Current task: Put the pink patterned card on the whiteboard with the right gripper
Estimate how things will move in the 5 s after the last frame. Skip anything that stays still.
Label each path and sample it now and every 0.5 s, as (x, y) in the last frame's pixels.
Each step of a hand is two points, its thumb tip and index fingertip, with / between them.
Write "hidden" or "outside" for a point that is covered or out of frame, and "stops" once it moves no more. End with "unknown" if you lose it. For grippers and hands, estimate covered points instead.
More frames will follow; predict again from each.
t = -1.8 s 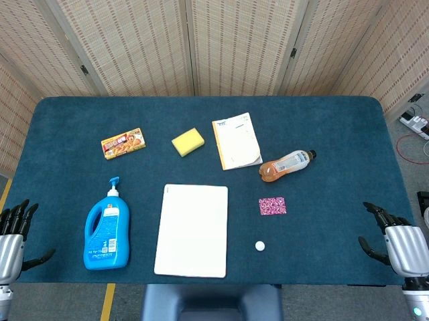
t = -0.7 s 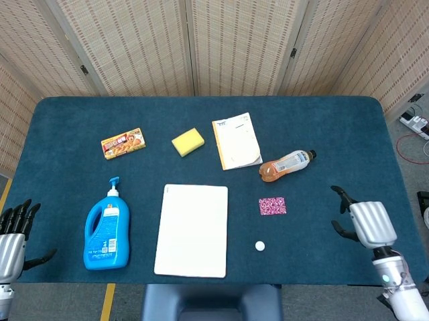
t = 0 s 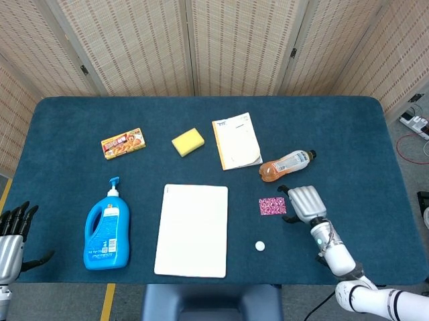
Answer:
pink patterned card: (272, 206) (272, 206) (272, 206) (272, 206) (273, 206) (273, 207) (274, 208) (273, 209) (242, 211) (210, 214) (200, 217)
left robot hand: (54, 251)/(38, 206) (56, 251)/(41, 206) (55, 252)/(39, 206) (53, 252)/(37, 207) (53, 252)/(36, 207) (52, 253)/(35, 208) (51, 254)/(34, 209) (50, 255)/(33, 211) (47, 257)/(30, 212) (44, 259)/(26, 213) (43, 258)/(26, 213)
right robot hand: (283, 217)/(278, 189) (278, 220)/(273, 193) (276, 219)/(272, 194) (275, 218)/(271, 194) (275, 218)/(272, 195) (276, 218)/(273, 197) (276, 219)/(274, 198) (276, 220)/(273, 198) (246, 221)/(241, 198) (215, 223)/(207, 200) (207, 226)/(192, 193)

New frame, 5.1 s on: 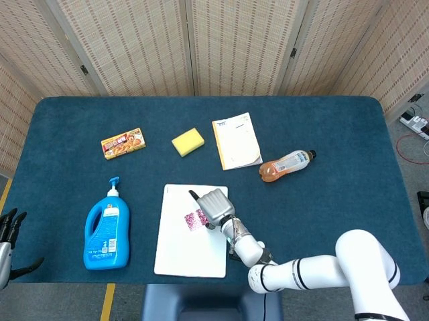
white round magnet: (260, 246) (260, 246) (260, 246) (260, 246) (260, 246) (260, 246) (256, 242) (231, 233) (207, 224) (200, 218) (199, 217)
left robot hand: (44, 258)/(26, 213) (50, 254)/(34, 208) (55, 254)/(41, 208) (55, 255)/(41, 209) (53, 256)/(39, 210) (53, 257)/(38, 210) (52, 257)/(38, 211) (51, 259)/(36, 213) (49, 261)/(32, 215) (46, 261)/(29, 216) (48, 258)/(32, 213)
right robot hand: (206, 226)/(190, 191) (235, 229)/(220, 201) (263, 244)/(245, 222) (269, 253)/(252, 235) (264, 252)/(249, 237) (263, 251)/(249, 236) (260, 247)/(246, 232) (235, 238)/(220, 223) (211, 229)/(196, 214) (205, 224)/(189, 208) (209, 219)/(193, 198)

